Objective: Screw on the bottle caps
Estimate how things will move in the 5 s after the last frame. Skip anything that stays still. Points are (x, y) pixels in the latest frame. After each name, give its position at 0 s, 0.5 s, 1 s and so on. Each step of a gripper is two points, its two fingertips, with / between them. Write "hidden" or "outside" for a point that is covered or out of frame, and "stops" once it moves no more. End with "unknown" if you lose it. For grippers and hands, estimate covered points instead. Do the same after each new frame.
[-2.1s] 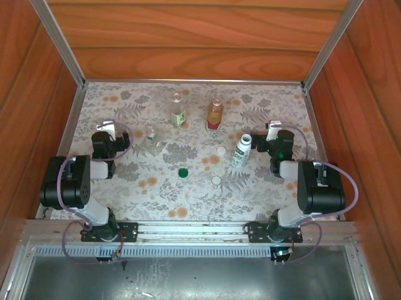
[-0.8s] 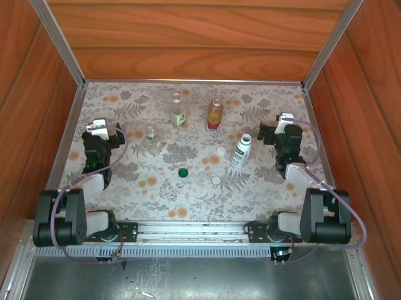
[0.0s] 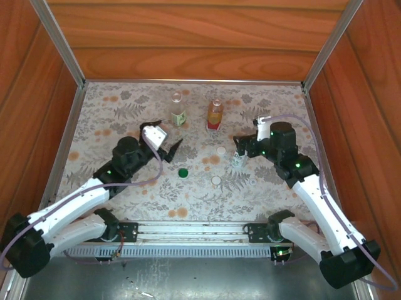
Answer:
white bottle with green label: (241, 152) (240, 153) (239, 154) (217, 146) (195, 138) (194, 139) stops
robot's left gripper: (161, 121)/(181, 138) (178, 132)/(193, 152) (178, 133)/(193, 152) (169, 138)/(186, 155) (164, 141)/(181, 157) (162, 145)/(180, 160) (160, 147)/(179, 160) (156, 152)/(175, 163) stops
robot's right gripper: (235, 137)/(257, 132) (237, 142)/(249, 139) (238, 141)/(247, 139) (212, 138)/(220, 134) (192, 127)/(199, 122) (186, 131)/(197, 123) (187, 163)/(198, 156) (182, 172)/(187, 169) (186, 172)/(190, 170) (189, 170)/(193, 169) (192, 170)/(192, 170)

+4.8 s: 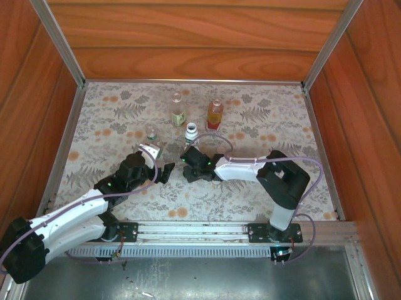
robot's left gripper: (154, 153)/(174, 163) (157, 155)/(176, 165) (173, 160)/(184, 163) (184, 160)/(188, 161) (185, 160)/(187, 160) (187, 162)/(188, 163) (196, 166)/(197, 167) (198, 164)/(199, 166) (195, 165)/(196, 166) (197, 168)/(198, 171) (199, 167)/(202, 176)
robot's right gripper: (192, 171)/(192, 171) (195, 171)/(195, 171) (195, 158)/(195, 158) (192, 158)/(192, 158) (191, 159)/(191, 159) (195, 154)/(203, 153) (206, 166)/(209, 173) (200, 163)/(202, 173) (196, 163)/(197, 170) (197, 165)/(197, 171) (198, 166)/(199, 168)

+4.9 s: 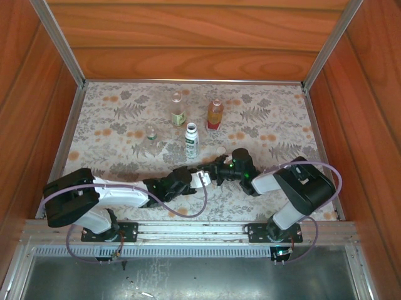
white bottle with green label: (192, 141) (192, 141) (192, 141) (192, 141) (192, 141) (192, 143) (193, 147) (194, 152) (195, 159) stops
green bottle cap: hidden (211, 165) (221, 167) (227, 168) stops
robot's left gripper: (199, 169)/(200, 174) (191, 159)/(203, 180) (175, 154)/(191, 170) (174, 153)/(191, 167) (176, 147)/(194, 161) (175, 147)/(192, 161) (174, 147)/(192, 161) (179, 149)/(195, 164) (188, 149)/(201, 165) (191, 148)/(201, 161) (193, 150)/(201, 160)
robot's right gripper: (198, 167)/(198, 169) (211, 161)/(211, 163) (223, 165)/(224, 166) (229, 160)/(238, 168) (201, 146)/(217, 140) (185, 130)/(198, 120) (186, 127)/(193, 122) (190, 143)/(196, 137) (188, 148)/(195, 142) stops

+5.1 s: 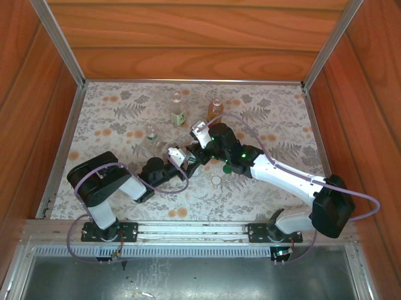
robot's left gripper: (193, 150)/(202, 161) (193, 150)/(201, 159) (193, 150)/(199, 159) (199, 154)/(204, 164) stops
robot's right gripper: (187, 148)/(194, 141) (186, 148)/(195, 141) (193, 144)/(213, 132) (224, 158)/(243, 156) (225, 168)/(240, 167) (222, 166)/(233, 165) (221, 167)/(232, 166) (222, 168)/(232, 167) (224, 167)/(233, 165) (218, 156)/(228, 153) (207, 147)/(217, 144)

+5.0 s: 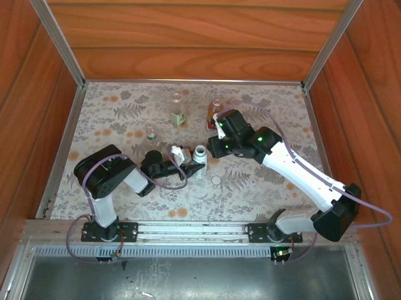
white bottle with green label: (199, 163) (199, 163) (199, 163) (199, 163) (199, 163) (199, 163) (199, 163) (199, 163) (198, 163) (197, 167) (197, 170)
green bottle cap: hidden hidden hidden hidden hidden (199, 151) (199, 150) (199, 150) (199, 150) (197, 155) (197, 159)
robot's left gripper: (201, 154)/(204, 164) (201, 154)/(205, 164) (201, 154)/(205, 164) (201, 154)/(205, 165) (201, 154)/(205, 165) (201, 154)/(205, 165) (201, 154)/(205, 165) (200, 154)/(204, 164) (200, 154)/(204, 164) (199, 159)/(201, 170) (199, 163)/(200, 175)
robot's right gripper: (207, 147)/(217, 144) (197, 150)/(206, 145) (195, 152)/(205, 146) (196, 152)/(205, 147) (193, 154)/(208, 144) (200, 148)/(210, 144) (199, 146)/(206, 143) (200, 146)/(203, 144) (203, 161)/(208, 159) (203, 170)/(209, 150) (196, 168)/(195, 153)

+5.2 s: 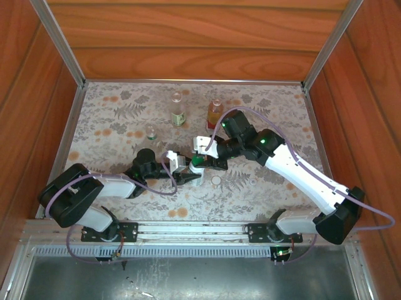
white bottle with green label: (197, 171) (196, 169) (196, 160) (196, 155) (196, 160) (197, 166) (197, 164) (196, 153) (197, 151) (198, 155) (198, 158)
green bottle cap: (197, 160) (197, 158) (196, 154) hidden hidden hidden (199, 154) (199, 141) (201, 139) (202, 145) (201, 146)
robot's left gripper: (199, 164)/(200, 175) (199, 164)/(200, 175) (197, 149)/(201, 160) (198, 143)/(203, 153) (197, 155)/(199, 166) (199, 160)/(200, 172) (199, 160)/(200, 172) (199, 140)/(203, 151) (199, 141)/(203, 151) (202, 148)/(203, 161) (202, 151)/(203, 163)
robot's right gripper: (195, 167)/(195, 155) (195, 166)/(194, 155) (194, 150)/(197, 141) (196, 139)/(204, 134) (204, 158)/(211, 141) (199, 167)/(198, 151) (198, 165)/(197, 154) (198, 141)/(204, 133) (199, 140)/(206, 134) (202, 157)/(208, 141) (198, 157)/(200, 147)

